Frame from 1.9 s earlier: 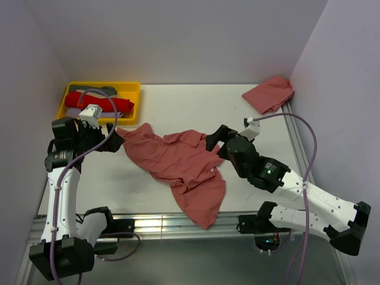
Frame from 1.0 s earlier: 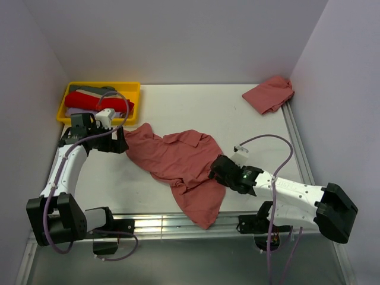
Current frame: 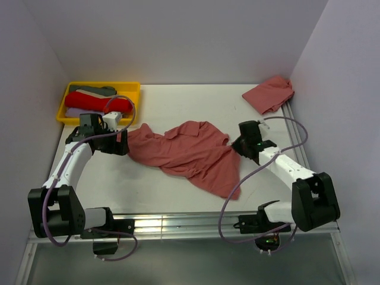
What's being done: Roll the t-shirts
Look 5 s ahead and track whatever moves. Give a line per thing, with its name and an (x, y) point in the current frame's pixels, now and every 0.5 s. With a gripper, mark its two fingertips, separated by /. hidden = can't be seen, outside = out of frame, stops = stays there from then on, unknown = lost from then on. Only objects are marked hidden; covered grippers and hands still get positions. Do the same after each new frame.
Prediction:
robot's left gripper: (113, 148)/(129, 151) (116, 147)/(129, 151) (119, 145)/(132, 151) (133, 144)/(144, 153) (143, 151)/(143, 151) (142, 127)/(142, 127) (149, 112)/(149, 112) (147, 97)/(157, 103) (128, 129)/(137, 133) (137, 150)/(142, 153) (143, 153)/(148, 155)
robot's right gripper: (234, 147)/(234, 147) (234, 141)/(241, 147) (221, 156)/(229, 161) (211, 160)/(219, 164) (211, 160)/(220, 164) (213, 160)/(222, 164) (215, 157)/(224, 161) (222, 152)/(230, 158) (229, 162)/(238, 168) (233, 166)/(241, 172) (235, 165)/(244, 172)

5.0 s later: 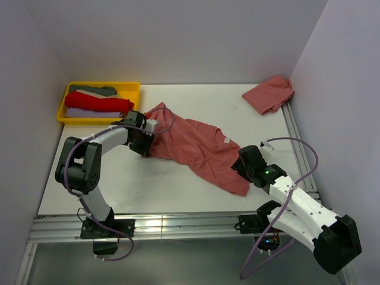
large salmon t-shirt: (193, 148) (193, 148) (191, 147) (188, 147) (186, 147) (184, 145) (187, 146) (195, 150) (198, 159) (195, 164) (195, 162)
robot's left gripper: (143, 153)/(148, 155) (143, 152)/(143, 152) (127, 144)/(127, 144) (113, 139)/(113, 139) (114, 139)/(114, 139) (115, 140)/(115, 140) (110, 128)/(110, 128) (104, 121)/(104, 121) (125, 142)/(125, 142) (132, 136)/(133, 136) (129, 126)/(138, 129)
robot's right gripper: (235, 165)/(244, 172) (236, 166)/(246, 174) (237, 171)/(247, 178) (240, 178)/(246, 183) (235, 181)/(242, 187) (237, 183)/(237, 183) (253, 139)/(253, 139) (282, 130)/(282, 130) (261, 137)/(261, 137) (258, 139)/(258, 139) (258, 140)/(258, 140)

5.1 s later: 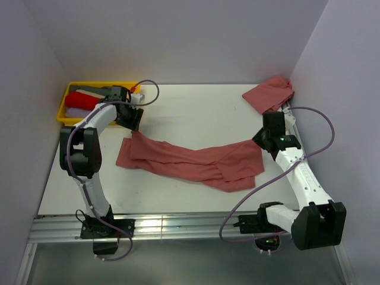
large salmon t-shirt: (195, 162) (195, 162) (195, 162) (195, 162) (195, 162) (195, 162) (195, 162) (195, 162) (195, 162) (192, 152) (200, 150)
robot's left gripper: (128, 127)/(138, 130) (124, 139)/(130, 142) (128, 157)/(135, 159) (133, 155)/(133, 155) (134, 148)/(136, 149) (133, 150)/(137, 151) (135, 152)/(139, 153) (135, 152)/(138, 153) (135, 151)/(135, 151) (122, 132)/(122, 132) (114, 129)/(114, 129)
robot's right gripper: (258, 140)/(258, 140) (258, 141)/(258, 141) (258, 142)/(258, 142) (258, 142)/(258, 142) (258, 142)/(258, 142) (258, 142)/(258, 142) (258, 142)/(258, 142) (257, 144)/(257, 144) (258, 144)/(258, 144) (265, 129)/(265, 129) (281, 120)/(281, 120)

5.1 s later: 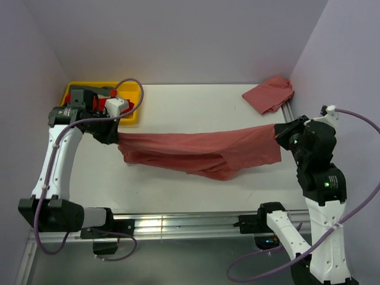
large salmon t-shirt: (204, 151) (199, 161) stops
robot's left gripper: (118, 141)/(118, 141) (130, 162)/(130, 162) (131, 168)/(133, 169) (130, 171)/(133, 172) (130, 173)/(130, 173) (118, 169)/(118, 169) (114, 150)/(115, 150) (132, 154)/(133, 154) stops
robot's right gripper: (276, 124)/(276, 124) (259, 144)/(259, 144) (258, 141)/(258, 141) (258, 142)/(258, 142) (259, 142)/(259, 142) (272, 137)/(272, 137) (275, 132)/(275, 132) (275, 137)/(275, 137) (274, 141)/(274, 141) stops

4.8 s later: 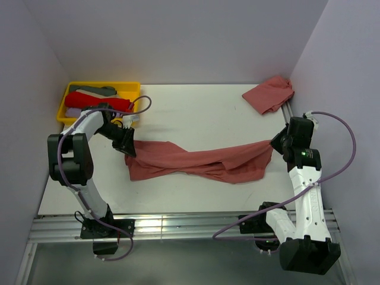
large salmon t-shirt: (201, 162) (203, 157) (203, 146) (198, 131) (208, 101) (201, 104) (201, 128) stops
robot's left gripper: (135, 156)/(136, 156) (126, 144)/(126, 144) (106, 127)/(106, 127) (116, 74)/(116, 74) (106, 34)/(106, 34) (119, 106)/(119, 106) (126, 155)/(126, 155) (125, 160)/(125, 160) (123, 160)/(123, 160) (126, 156)/(126, 156) (130, 156)/(130, 156)
robot's right gripper: (274, 141)/(274, 141) (278, 136)/(278, 136) (298, 126)/(298, 126) (279, 93)/(279, 93) (293, 31)/(293, 31) (275, 119)/(275, 119) (266, 147)/(266, 147) (270, 155)/(270, 155) (270, 158)/(270, 158) (268, 154)/(273, 160) (256, 167)/(261, 172)

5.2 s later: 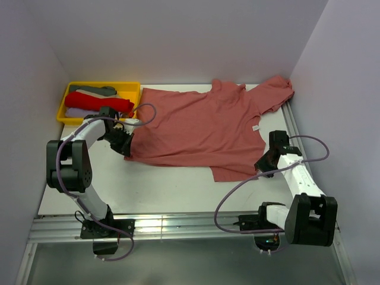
robot's left gripper: (130, 156)/(130, 156) (130, 154)/(130, 154) (130, 155)/(130, 155) (129, 153)/(129, 153) (126, 158)/(126, 158) (121, 167)/(121, 167) (119, 170)/(119, 170) (131, 138)/(131, 138) (133, 133)/(133, 133) (130, 130)/(130, 130) (125, 128)/(133, 131)
robot's right gripper: (257, 170)/(261, 174) (256, 174)/(260, 179) (256, 179)/(257, 179) (261, 166)/(261, 166) (263, 169)/(263, 169) (266, 175)/(266, 175) (268, 178)/(268, 178) (264, 156)/(264, 156) (263, 142)/(263, 142) (262, 138)/(262, 138) (260, 135)/(260, 135)

